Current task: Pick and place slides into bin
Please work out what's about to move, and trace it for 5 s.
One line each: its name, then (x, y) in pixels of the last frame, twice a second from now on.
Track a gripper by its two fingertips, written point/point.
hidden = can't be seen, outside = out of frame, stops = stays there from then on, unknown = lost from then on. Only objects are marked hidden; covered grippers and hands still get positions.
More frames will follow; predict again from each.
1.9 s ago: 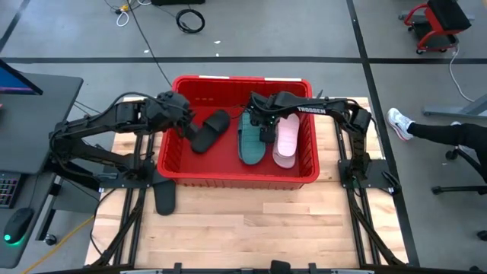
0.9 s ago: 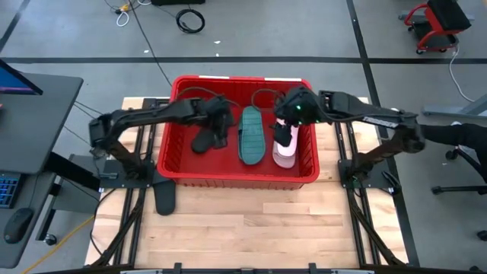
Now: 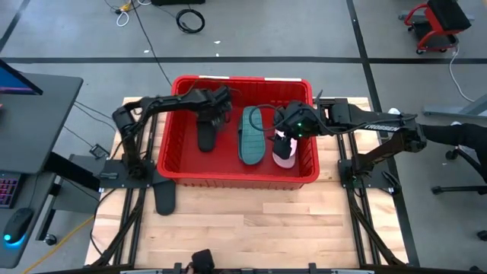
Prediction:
black slide sandal: (164, 191) (164, 191) (164, 191) (164, 191) (164, 191) (164, 191) (163, 189) (162, 187) (162, 200) (160, 227) (167, 236)
left gripper: (218, 125)/(221, 117) (224, 142)/(229, 132) (199, 185)/(208, 173) (180, 194)/(181, 183) (161, 202)/(153, 194) (164, 196)/(149, 192) (166, 190)/(151, 188) (161, 190)/(153, 188) (159, 198)/(153, 196) (161, 220)/(155, 217) (173, 228)/(169, 223)
right gripper: (276, 121)/(267, 138) (276, 119)/(267, 137) (272, 118)/(264, 135) (271, 137)/(264, 154) (271, 157)/(263, 172) (270, 164)/(263, 179) (271, 165)/(264, 179) (271, 165)/(264, 178) (271, 165)/(265, 179) (265, 170)/(259, 187) (242, 189)/(239, 210)

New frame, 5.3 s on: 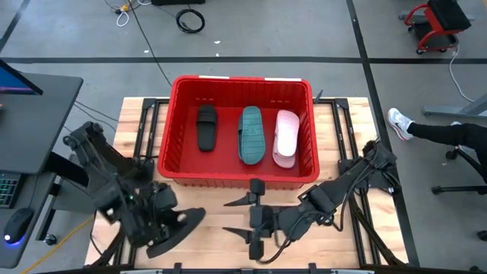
black slide sandal: (176, 232) (187, 233) (199, 234) (208, 232) (210, 225) (210, 195) (207, 151) (202, 118) (202, 122) stops
left gripper: (183, 224)/(180, 218) (192, 224)/(190, 218) (200, 224)/(200, 218) (209, 220)/(210, 214) (212, 211)/(217, 203) (186, 185)/(191, 169) (165, 155)/(166, 137) (159, 132)/(157, 117) (155, 127)/(153, 113) (153, 125)/(150, 112) (150, 124)/(148, 111)
right gripper: (224, 205)/(222, 228) (228, 207)/(226, 227) (233, 209)/(229, 227) (233, 214)/(231, 225) (231, 216)/(230, 223) (226, 195)/(224, 201) (216, 153)/(214, 159) (205, 117)/(204, 124) (203, 124)/(202, 131) stops

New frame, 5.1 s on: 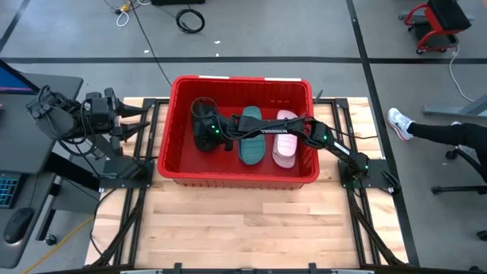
right gripper: (202, 127)/(201, 134) (202, 125)/(201, 132) (202, 123)/(201, 130) (202, 121)/(201, 128) (202, 124)/(201, 132) (203, 125)/(203, 134) (208, 120)/(208, 134) (214, 117)/(213, 134) (217, 120)/(217, 135) stops

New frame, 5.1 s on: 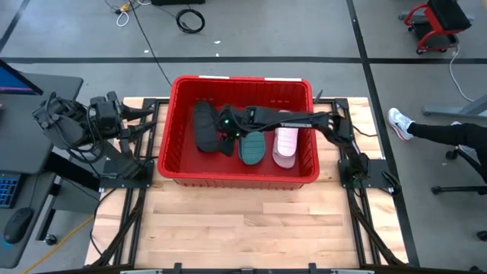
left gripper: (157, 123)/(154, 111) (154, 119)/(153, 113) (178, 140)/(178, 136) (189, 138)/(189, 135) (185, 134)/(185, 132) (186, 132)/(186, 129) (173, 130)/(173, 128) (176, 139)/(176, 137) (179, 148)/(179, 145) (181, 154)/(181, 152) (179, 159)/(179, 157)
right gripper: (214, 121)/(213, 135) (208, 129)/(205, 136) (195, 141)/(195, 144) (194, 143)/(194, 146) (244, 127)/(244, 129) (296, 121)/(296, 123) (320, 129)/(320, 131) (322, 132)/(322, 134) (323, 135)/(323, 137) (319, 139)/(319, 141) (312, 143)/(312, 145)

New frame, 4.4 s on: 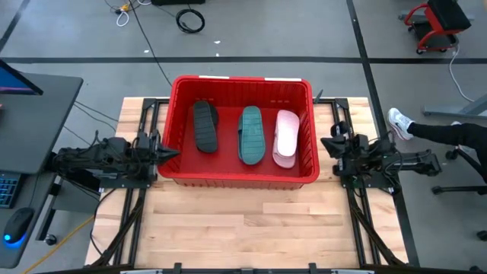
right gripper: (320, 139)/(320, 141) (314, 142)/(314, 144) (309, 144)/(309, 146) stops

